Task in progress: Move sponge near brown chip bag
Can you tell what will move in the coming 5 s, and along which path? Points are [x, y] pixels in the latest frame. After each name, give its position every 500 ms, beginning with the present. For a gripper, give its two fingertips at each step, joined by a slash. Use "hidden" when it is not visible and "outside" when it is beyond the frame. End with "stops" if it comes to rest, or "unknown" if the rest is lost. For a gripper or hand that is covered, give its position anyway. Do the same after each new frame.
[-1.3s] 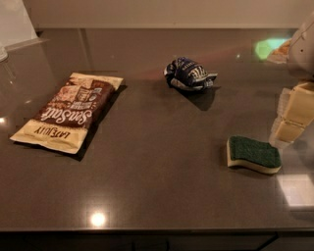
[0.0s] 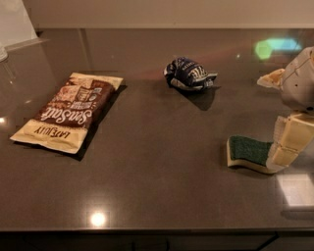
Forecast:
green and yellow sponge: [254, 155] [254, 155] [254, 155] [254, 155] [254, 155] [253, 154] [252, 153] [247, 149] [226, 141] [200, 138] [178, 133]
robot gripper: [271, 169]/[258, 82] [269, 176]/[256, 93] [268, 183]/[254, 104] [268, 187]/[253, 109] [268, 190]/[253, 113] [265, 188]/[252, 119] [259, 175]/[250, 129] [251, 164]/[244, 134] [232, 154]/[223, 126] [204, 152]/[197, 123] [182, 147]/[176, 119]

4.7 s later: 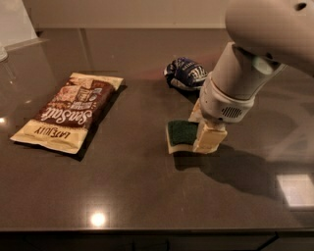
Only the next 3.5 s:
green and yellow sponge: [191, 137] [172, 131] [155, 124] [140, 115] [128, 106] [124, 101] [124, 104] [126, 109]
robot gripper: [195, 151]/[189, 123] [175, 144]/[170, 117] [157, 136]/[155, 110] [141, 127]/[141, 103] [129, 118]/[129, 94] [124, 113]/[125, 90] [125, 116]/[126, 93] [127, 121]/[128, 97]

